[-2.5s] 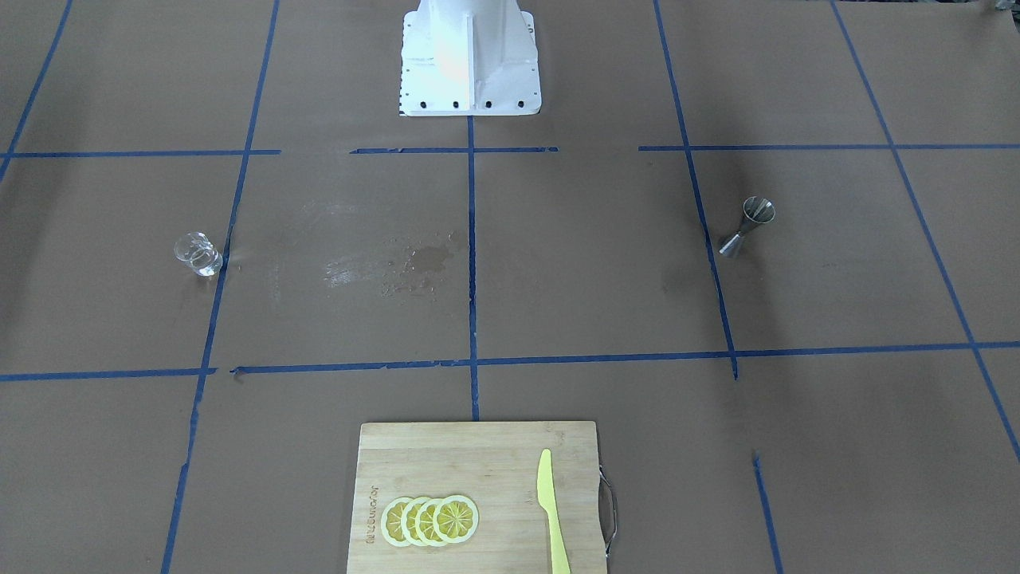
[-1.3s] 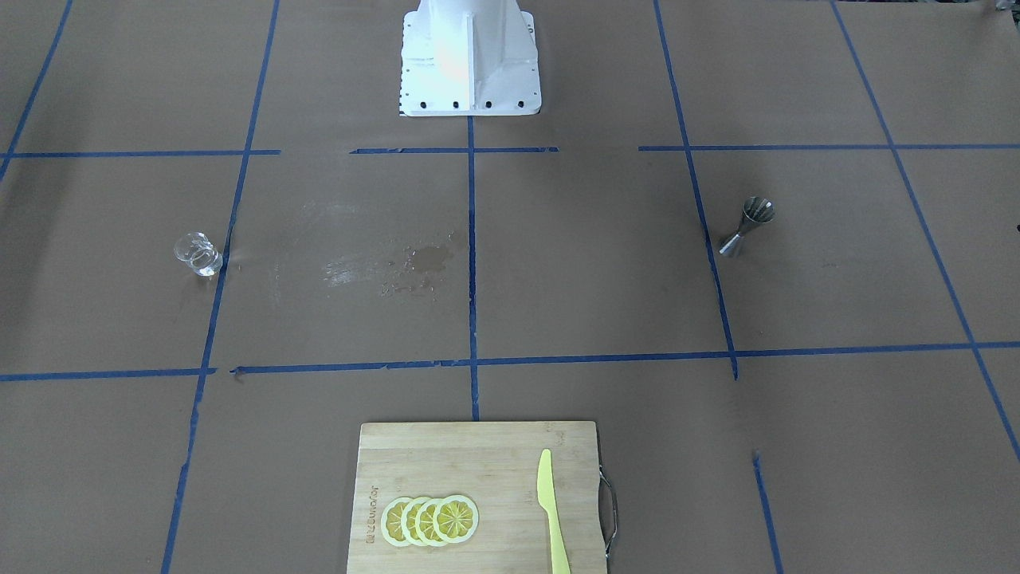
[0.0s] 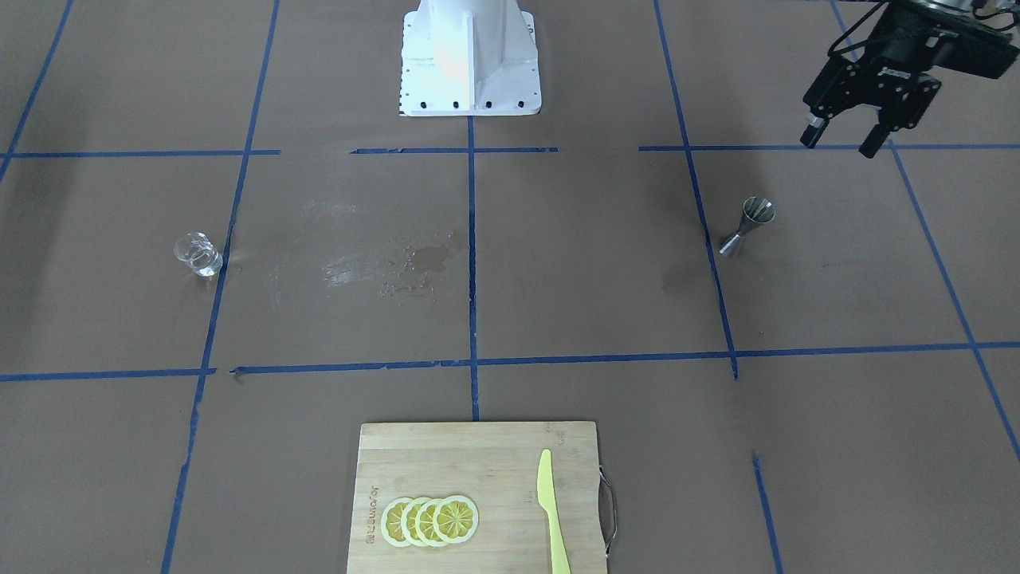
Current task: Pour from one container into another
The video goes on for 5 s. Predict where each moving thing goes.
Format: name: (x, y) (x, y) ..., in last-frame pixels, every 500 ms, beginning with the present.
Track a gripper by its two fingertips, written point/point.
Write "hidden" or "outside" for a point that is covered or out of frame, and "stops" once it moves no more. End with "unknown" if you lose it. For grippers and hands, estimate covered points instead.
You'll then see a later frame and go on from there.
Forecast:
robot's left gripper: (865, 157)/(809, 147) (780, 148)/(735, 150) (788, 149)/(744, 158) (774, 174)/(730, 183) (765, 197)/(721, 205) (765, 208)/(720, 215) (774, 217)/(729, 225) (759, 227)/(719, 234) (763, 233)/(730, 238) (765, 237)/(734, 243) (761, 242)/(730, 248)
robot's right gripper: outside outside outside outside (13, 185)/outside (36, 192)/outside (53, 196)/outside stops

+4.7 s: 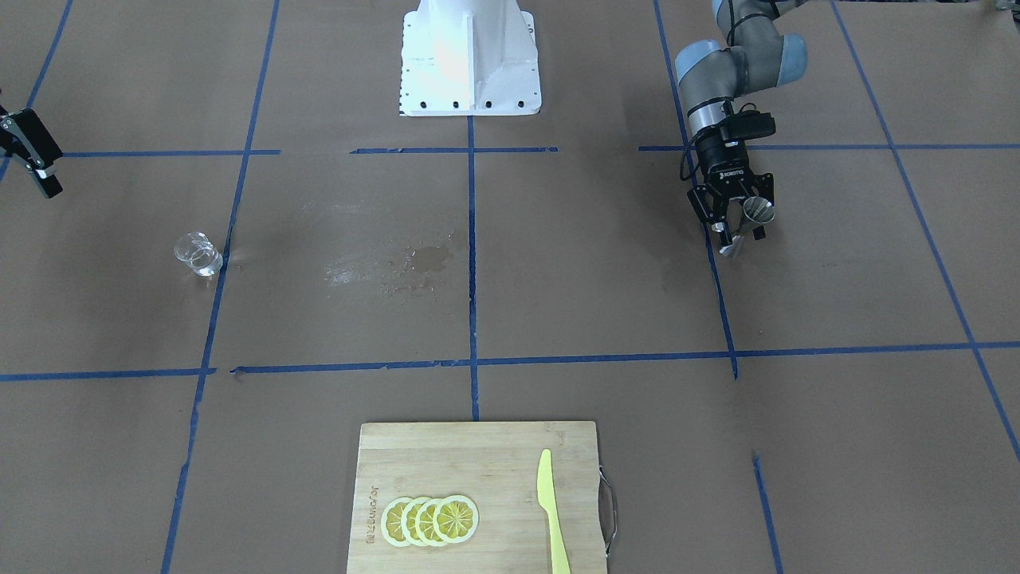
steel jigger: (747, 225) (747, 225) (747, 225) (747, 225) (748, 224) (749, 224) (730, 212) (703, 196) (676, 180) (661, 174) (652, 175)
robot's left gripper: (761, 240)/(730, 245) (764, 243)/(734, 250) (767, 245)/(738, 252) (763, 248)/(737, 254) (759, 250)/(739, 254) (754, 252)/(743, 254) (747, 243)/(737, 245) (723, 224)/(712, 225) (676, 214)/(664, 213) (660, 212)/(647, 209) (646, 213)/(633, 209)
robot's right gripper: (54, 196)/outside (53, 196)/outside (53, 196)/outside (53, 196)/outside (52, 196)/outside (52, 196)/outside (52, 195)/outside (58, 192)/outside (62, 187)/(3, 187) (75, 193)/(14, 193) (166, 197)/(103, 199)

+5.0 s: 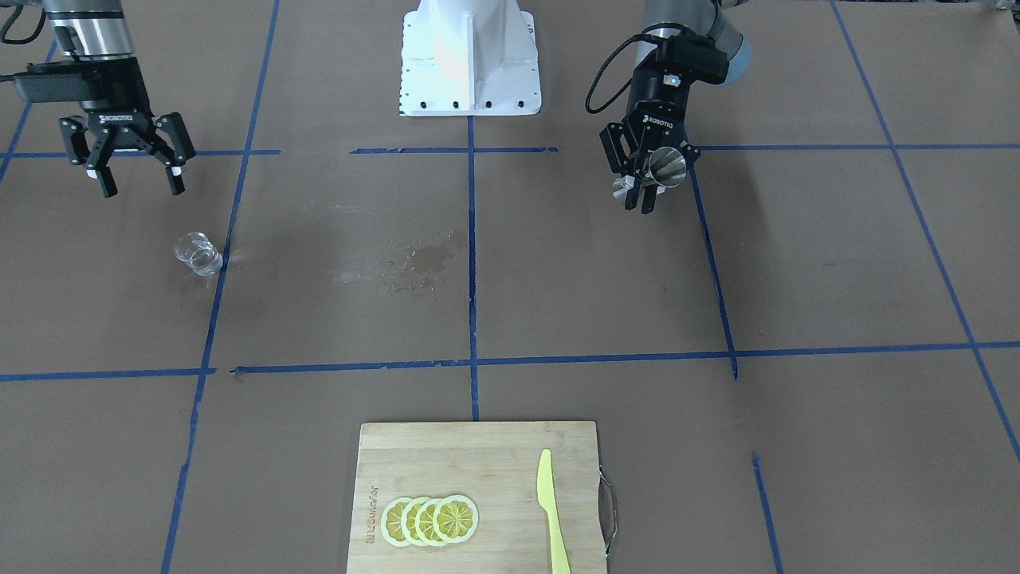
steel jigger: (652, 175) (648, 185) (645, 194) (640, 197) (636, 197) stops
robot's left gripper: (645, 213)/(632, 210) (641, 217)/(628, 214) (637, 229)/(625, 226) (627, 234)/(615, 231) stops
robot's right gripper: (172, 196)/(109, 198) (219, 191)/(156, 195) (229, 207)/(168, 209) (224, 216)/(162, 216) (232, 230)/(173, 229) (242, 244)/(183, 242) (234, 250)/(176, 248) (223, 258)/(164, 254) (223, 259)/(165, 256) (223, 264)/(164, 260) (221, 269)/(168, 265)

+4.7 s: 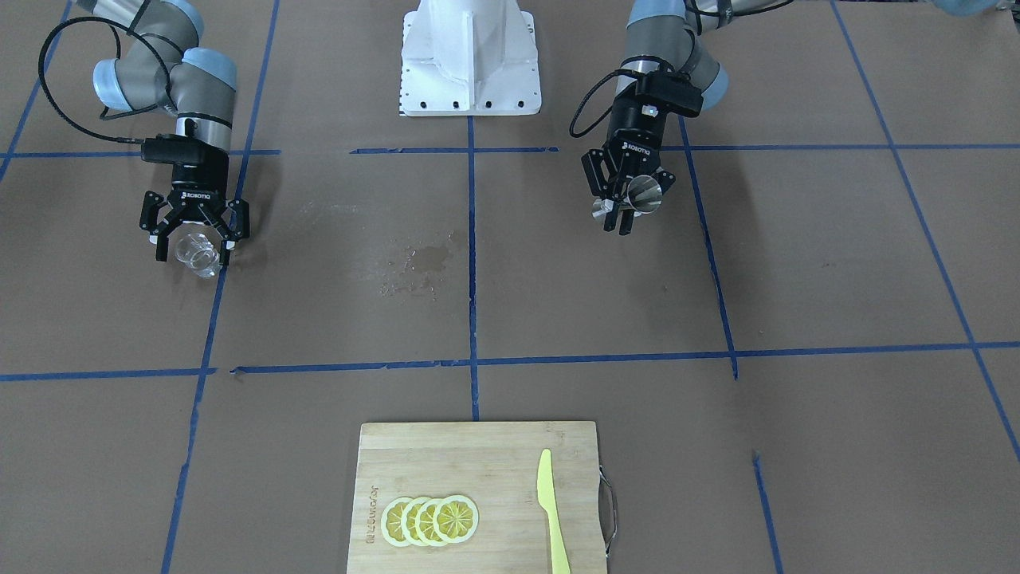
steel jigger: (630, 198) (630, 199) (631, 199) (631, 199) (630, 198) (628, 197) (624, 195) (578, 186) (529, 162) (479, 138) (462, 144)
small clear glass cup: (198, 254) (198, 254) (198, 254) (200, 254) (201, 255) (207, 248) (217, 235) (245, 215) (298, 209) (350, 202) (366, 192)
robot's left gripper: (623, 234)/(611, 231) (623, 235)/(611, 232) (623, 235)/(611, 232) (623, 235)/(611, 231) (622, 234)/(610, 231) (622, 233)/(610, 230) (617, 231)/(605, 228) (564, 217)/(553, 213) (495, 189)/(484, 182) (458, 164)/(450, 155) (461, 185)/(452, 176)
robot's right gripper: (222, 267)/(164, 263) (220, 271)/(175, 268) (220, 271)/(177, 268) (222, 271)/(178, 268) (223, 271)/(181, 268) (219, 271)/(188, 269) (233, 255)/(200, 255) (264, 235)/(229, 237) (337, 217)/(303, 223) (385, 212)/(352, 223) (387, 205)/(353, 217)

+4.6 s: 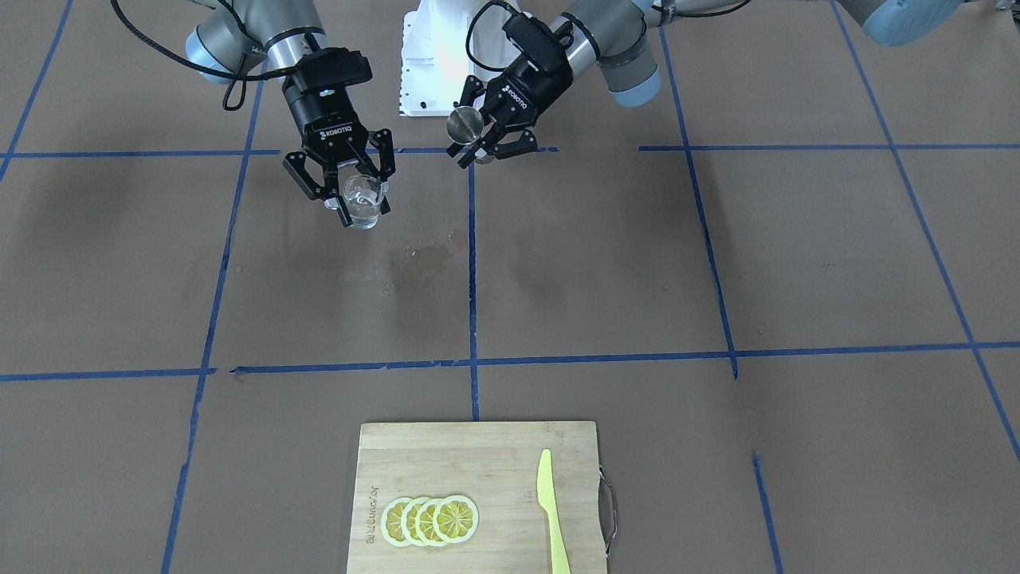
steel jigger: (469, 132) (460, 147) (452, 162) (445, 173) (439, 181) (434, 189) (429, 192) stops
small clear glass cup: (362, 201) (368, 189) (373, 178) (375, 173) (374, 176) (372, 178) (371, 180) (370, 181) (371, 182) (373, 179) (374, 174)
robot's left gripper: (459, 166)/(450, 157) (460, 189)/(451, 180) (448, 199)/(440, 191) (438, 204)/(430, 195) (439, 214)/(431, 205) (433, 223)/(425, 214) (419, 221)/(411, 213) stops
robot's right gripper: (386, 213)/(353, 224) (387, 202)/(354, 214) (393, 187)/(359, 198) (399, 187)/(368, 197) (393, 192)/(363, 201) (392, 193)/(363, 201) (392, 197)/(363, 205) (388, 199)/(360, 206) (386, 200)/(359, 205) (386, 199)/(360, 203) (388, 193)/(365, 194)

